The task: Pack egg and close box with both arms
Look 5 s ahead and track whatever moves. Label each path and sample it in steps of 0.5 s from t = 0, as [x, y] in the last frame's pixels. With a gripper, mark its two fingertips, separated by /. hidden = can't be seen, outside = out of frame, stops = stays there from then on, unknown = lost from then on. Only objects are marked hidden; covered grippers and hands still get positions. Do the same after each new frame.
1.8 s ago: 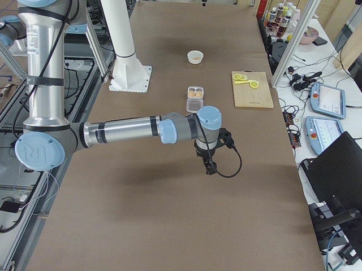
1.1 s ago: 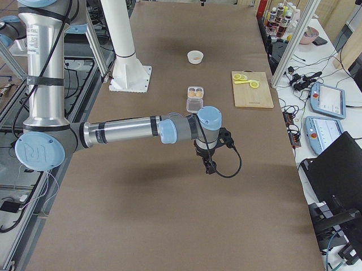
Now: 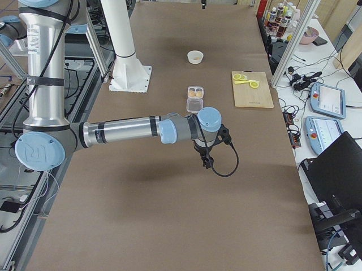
robot's left gripper: [203, 5]/[202, 9] [200, 24]/[201, 28] [195, 41]/[196, 45] [193, 50]/[194, 54] [193, 54]/[195, 58] [194, 56]/[195, 59] [194, 57]/[195, 60] [194, 58]/[195, 60] [194, 55]/[195, 57] [198, 53]/[199, 55] [202, 61]/[201, 63]
robot's right gripper: [197, 148]/[205, 165] [198, 138]/[205, 154] [199, 128]/[204, 144] [199, 126]/[204, 141] [198, 125]/[203, 140] stops

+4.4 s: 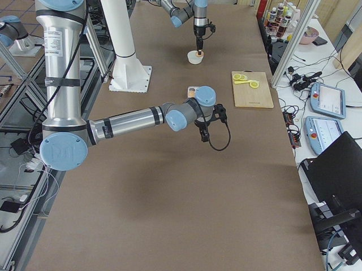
brown egg: [200, 54] [201, 60] [201, 66] [201, 72] [199, 76] [198, 78] [197, 81] [195, 83] [194, 84] [194, 84] hidden
robot's left gripper: [197, 53]/[198, 55] [201, 60]/[201, 62] [203, 67]/[201, 68] [201, 71]/[198, 73] [200, 75]/[196, 78] [200, 76]/[196, 79] [199, 79]/[195, 82] [197, 81]/[192, 84] [195, 82]/[190, 86] stops
robot's right gripper: [198, 124]/[203, 139] [198, 123]/[203, 138] [199, 121]/[204, 136] [200, 117]/[205, 132] [201, 115]/[206, 130] [201, 114]/[206, 129] [200, 113]/[205, 129] [200, 113]/[205, 128] [200, 112]/[204, 127] stops

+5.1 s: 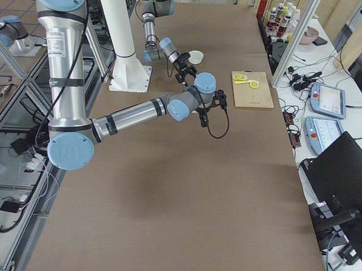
robot's left gripper: [196, 81]/[189, 86] [200, 73]/[190, 79] [207, 69]/[202, 72] [200, 74]/[200, 74] [199, 78]/[199, 78] [199, 82]/[199, 82] stops
robot's right gripper: [199, 109]/[203, 124] [199, 108]/[203, 124] [201, 104]/[204, 119] [199, 102]/[202, 116] [197, 104]/[201, 117] [199, 105]/[202, 118] [200, 105]/[202, 118] [198, 112]/[200, 124] [196, 117]/[198, 123] [196, 119]/[196, 119] [196, 116]/[196, 116]

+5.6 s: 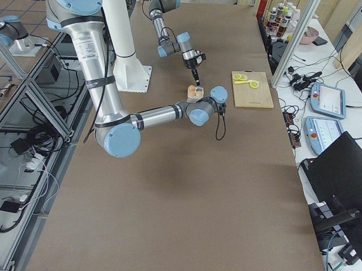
robot's right gripper: [197, 115]/[197, 115] [198, 115]/[198, 115] [198, 114]/[198, 114] [198, 113]/[198, 113] [198, 112]/[198, 112] [198, 113]/[198, 113] [198, 113]/[198, 113] [195, 116]/[195, 116] [194, 113]/[194, 113] [195, 111]/[195, 111] [196, 107]/[196, 107]

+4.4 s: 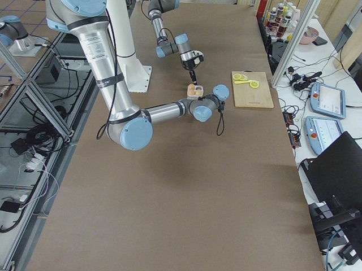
robot's left gripper: [195, 86]/[195, 86] [194, 86]/[194, 86] [193, 87]/[193, 87] [193, 87]/[193, 87] [193, 86]/[193, 86] [193, 86]/[193, 86] [193, 86]/[193, 86] [193, 86]/[193, 86] [192, 85]/[192, 85] [191, 78]/[191, 78] [193, 61]/[193, 61]
robot's right gripper: [195, 111]/[195, 111] [196, 107]/[196, 107] [197, 101]/[197, 101] [198, 96]/[198, 96] [197, 92]/[197, 92] [195, 90]/[195, 90] [194, 86]/[194, 86] [194, 82]/[194, 82] [194, 76]/[194, 76] [195, 72]/[195, 72] [206, 78]/[206, 78]

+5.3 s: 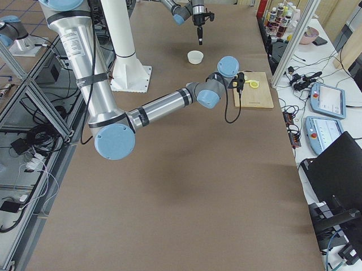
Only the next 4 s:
robot's left gripper: [199, 46]/[199, 46] [208, 26]/[207, 26] [215, 1]/[212, 5] outside outside stops
robot's right gripper: [215, 88]/[215, 90] [217, 121]/[219, 136] [212, 159]/[217, 177] [207, 177]/[213, 195] [208, 176]/[215, 195] [208, 176]/[214, 195] [208, 176]/[214, 195] [206, 175]/[212, 194] [201, 172]/[207, 191]

